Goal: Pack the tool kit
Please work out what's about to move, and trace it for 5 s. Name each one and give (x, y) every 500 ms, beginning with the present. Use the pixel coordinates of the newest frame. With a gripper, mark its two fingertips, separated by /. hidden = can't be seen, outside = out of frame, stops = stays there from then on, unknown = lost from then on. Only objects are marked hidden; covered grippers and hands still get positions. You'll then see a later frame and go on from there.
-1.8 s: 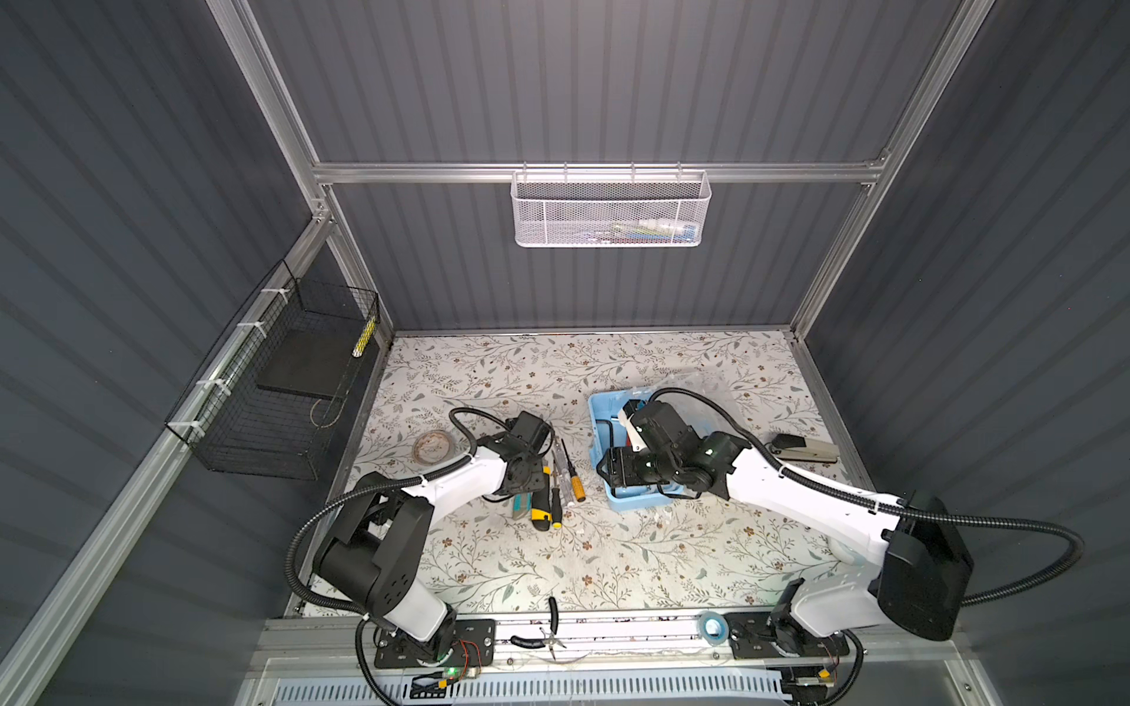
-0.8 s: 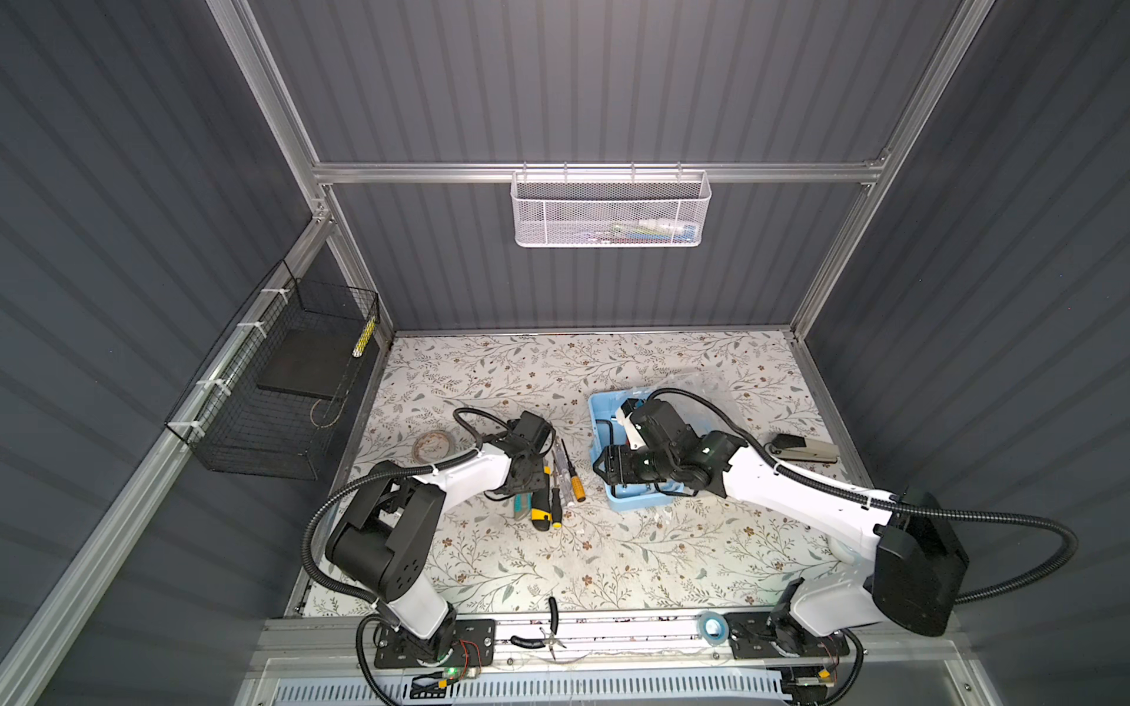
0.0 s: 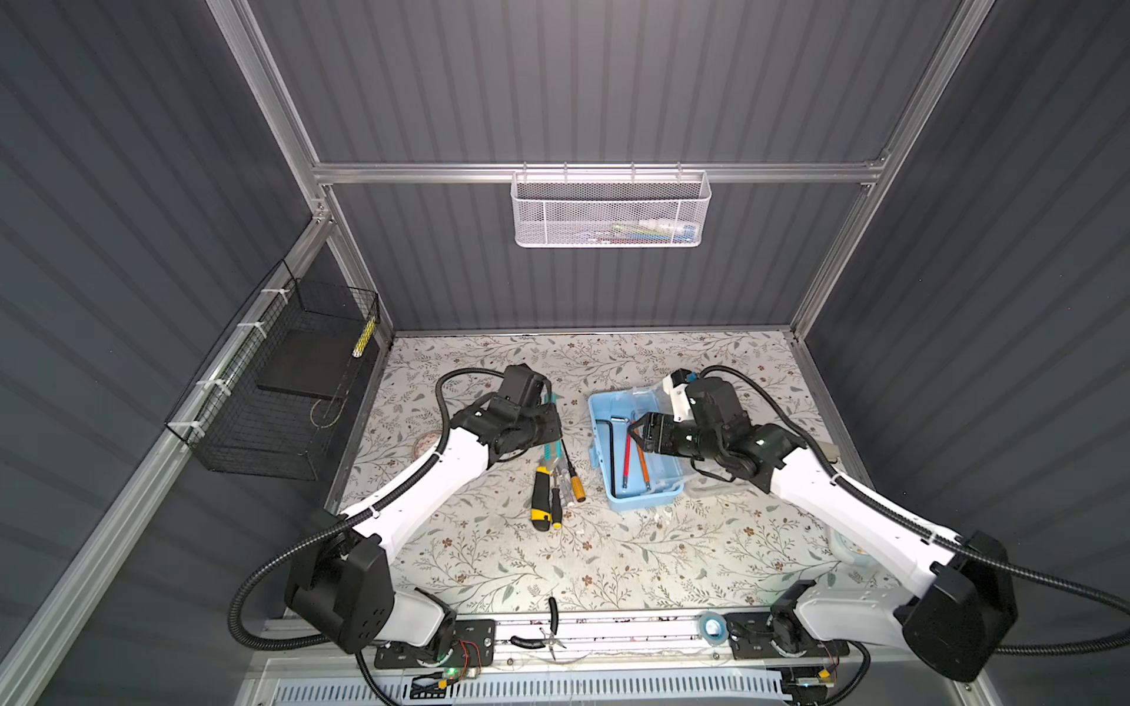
teal utility knife: (549, 431) (650, 406) (666, 417) (670, 424) (671, 425) hidden hidden hidden hidden hidden hidden
robot's left gripper: (548, 428)/(560, 425) (647, 410)/(658, 407) (662, 416)/(673, 412) (661, 418)/(677, 411) (619, 408)/(646, 406) (515, 453)/(544, 450) (522, 484)/(548, 482) (522, 493)/(547, 491) (522, 497)/(546, 494) (528, 498)/(550, 497) (525, 498)/(541, 498)
robot's right gripper: (629, 430)/(656, 433) (683, 418)/(710, 424) (685, 428)/(713, 434) (681, 431)/(709, 438) (675, 430)/(701, 436) (624, 461)/(652, 459) (612, 466)/(639, 465) stops

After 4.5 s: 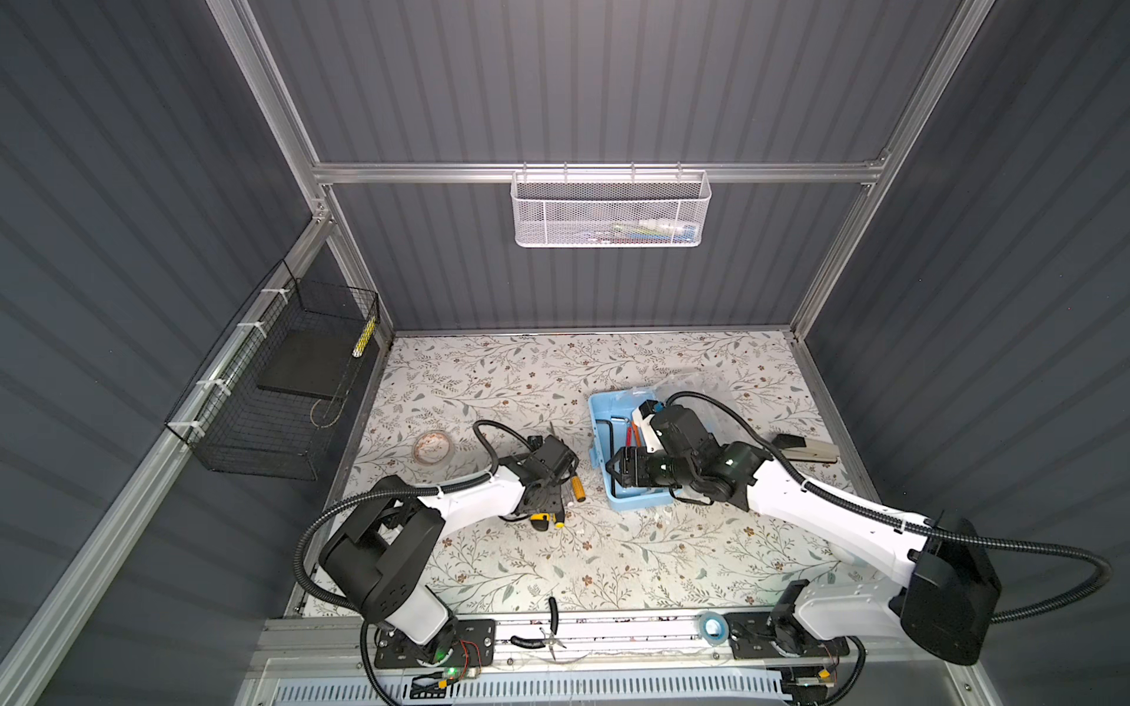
black and yellow utility knife: (539, 501) (534, 500) (569, 454) (639, 420) (655, 420) (660, 425) (660, 425) hidden hidden (660, 425) (660, 425)
robot's left gripper: (528, 499)/(549, 498) (524, 498)/(540, 498) (550, 445)/(566, 443) (644, 416)/(660, 415) (651, 423)/(666, 421) (651, 416)/(673, 414) (569, 443)/(595, 444) (534, 491)/(559, 490) (508, 498)/(531, 492) (513, 491)/(536, 485) (514, 491)/(537, 484)
robot's right gripper: (607, 467)/(633, 467) (605, 468)/(631, 468) (621, 452)/(648, 454) (681, 430)/(709, 435) (684, 439)/(712, 445) (681, 437)/(710, 443) (642, 433)/(668, 432) (599, 465)/(619, 461) (570, 478)/(587, 473) (567, 485)/(582, 480) (567, 486)/(580, 481)

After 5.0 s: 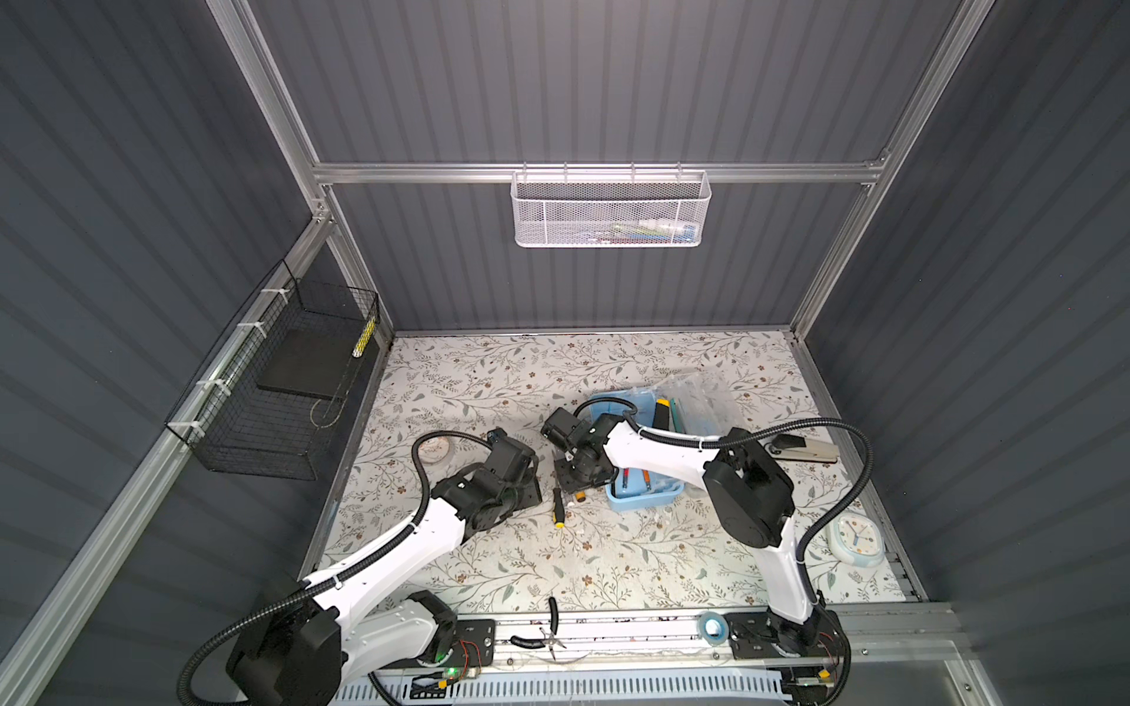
orange-handled screwdriver: (574, 473) (574, 473) (574, 473) (574, 472) (575, 446) (658, 394) (718, 397) (711, 415) (707, 425) stops
robot's left gripper: (514, 491)/(537, 484) (517, 489)/(540, 482) (520, 488)/(543, 482) (521, 489)/(544, 482) (522, 484)/(545, 478) (528, 475)/(551, 469) (530, 473)/(553, 468) (531, 472)/(554, 467) (531, 472)/(554, 467) (528, 472)/(552, 467) (520, 475)/(542, 470)
robot's right gripper: (567, 486)/(581, 482) (568, 486)/(581, 482) (569, 486)/(581, 482) (571, 485)/(580, 482) (569, 461)/(578, 458) (646, 413)/(656, 411) (720, 422)/(730, 421) (709, 433)/(718, 431) (697, 436)/(712, 434) (672, 404)/(693, 402) (591, 440)/(606, 437)

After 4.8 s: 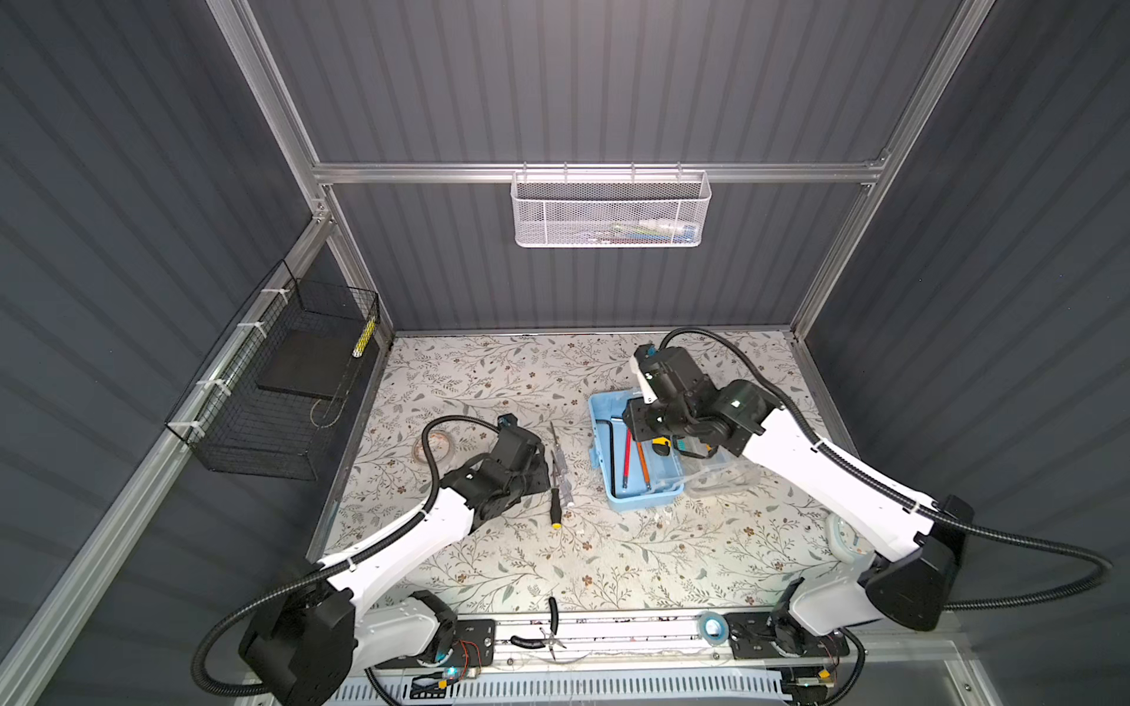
small clear-handled screwdriver: (563, 484) (563, 484) (563, 484) (563, 484) hidden hidden (699, 438) stops
robot's left gripper: (523, 472)/(546, 468) (516, 492)/(539, 486) stops
robot's right gripper: (623, 417)/(639, 414) (564, 472)/(577, 468) (561, 488)/(571, 484) (560, 494)/(570, 490) (563, 492)/(569, 490) (572, 466)/(579, 464) (687, 424)/(694, 423) (705, 437)/(712, 436) (702, 437)/(710, 436) (697, 429)/(714, 427) (639, 405)/(659, 400)

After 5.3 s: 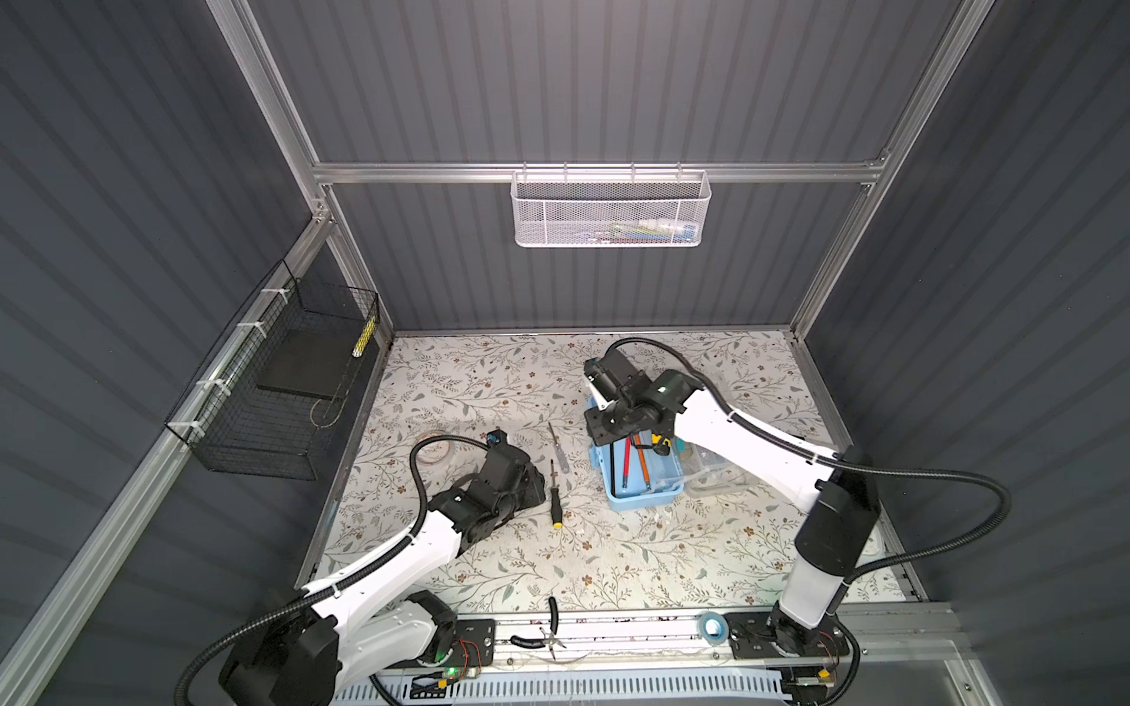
clear-handled screwdriver: (560, 448) (560, 448) (560, 448) (560, 448) (560, 447) (560, 439) (673, 399) (721, 417) (717, 427) (717, 427) hidden
robot's right gripper: (588, 431)/(605, 425) (550, 449)/(563, 444) (555, 461)/(566, 456) (555, 459)/(565, 455) (557, 461)/(563, 458) (558, 450)/(564, 447) (671, 396)/(678, 394) (726, 423)/(734, 422) (726, 431)/(733, 429) (722, 427)/(740, 424) (662, 404)/(692, 399)

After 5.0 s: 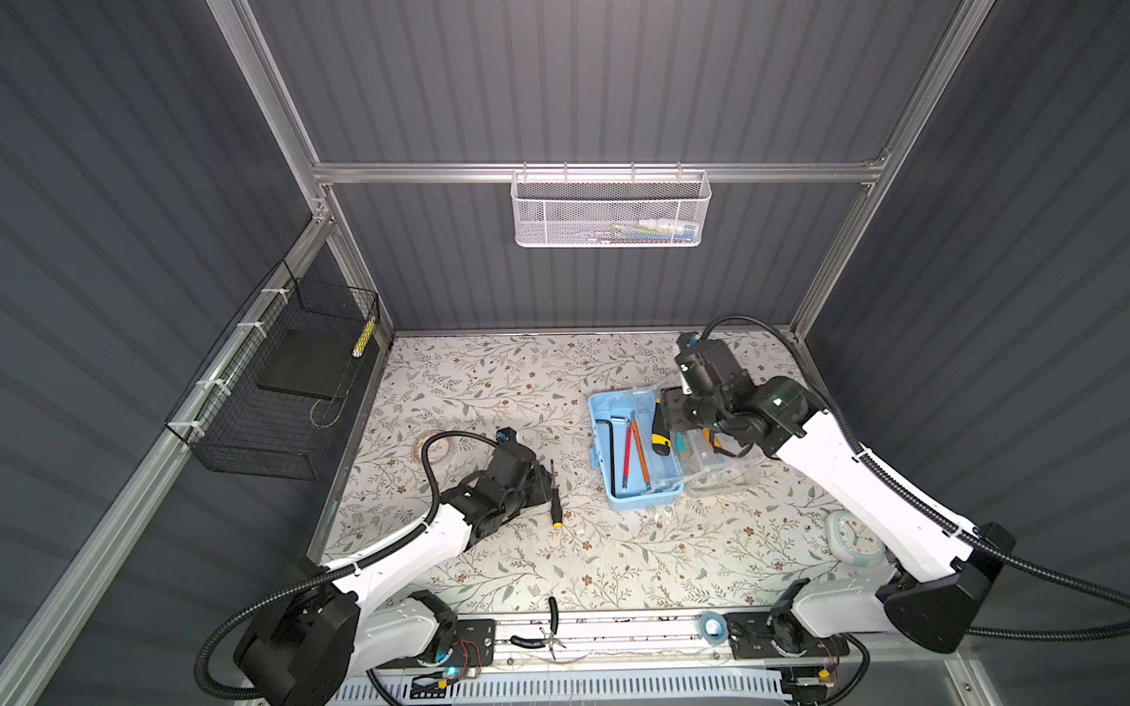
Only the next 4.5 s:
black screwdriver with yellow cap: (556, 498) (556, 498) (556, 498) (556, 498) (563, 484) (579, 453) (683, 414) (724, 426) stops
robot's left gripper: (528, 484)/(550, 478) (505, 475)/(529, 467) (487, 496)/(510, 486) (490, 500)/(513, 489) (491, 500)/(514, 490) (493, 497)/(517, 487) (500, 487)/(523, 478) (506, 479)/(528, 471) (508, 474)/(530, 466) (513, 459)/(536, 451)
robot's right gripper: (662, 404)/(692, 399) (559, 476)/(581, 467) (542, 510)/(560, 502) (548, 514)/(563, 507) (551, 512)/(560, 508) (565, 476)/(575, 471) (689, 420)/(700, 419) (721, 431)/(733, 429) stops

